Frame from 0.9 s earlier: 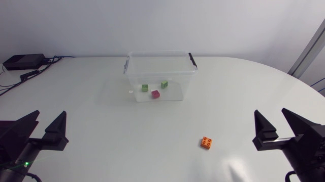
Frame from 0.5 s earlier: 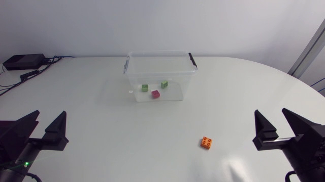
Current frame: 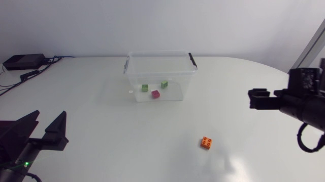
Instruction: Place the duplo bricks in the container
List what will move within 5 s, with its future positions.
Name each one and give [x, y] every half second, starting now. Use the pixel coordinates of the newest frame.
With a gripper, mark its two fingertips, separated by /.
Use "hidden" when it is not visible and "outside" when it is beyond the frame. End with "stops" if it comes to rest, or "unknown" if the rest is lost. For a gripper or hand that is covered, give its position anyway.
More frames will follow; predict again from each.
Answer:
orange duplo brick: [206, 143] [206, 143] [206, 143] [206, 143] [205, 142] [204, 133] [205, 96] [193, 71] [188, 77] [183, 84] [180, 88]
robot's right gripper: [245, 95]/[272, 96] [210, 123]/[233, 121] [199, 148]/[221, 146] [196, 150]/[217, 150] [196, 147]/[213, 147] [199, 142]/[206, 142] [200, 88]/[208, 89] [187, 67]/[194, 67] [174, 53]/[181, 53] [170, 51]/[190, 51] [211, 24]/[240, 25]

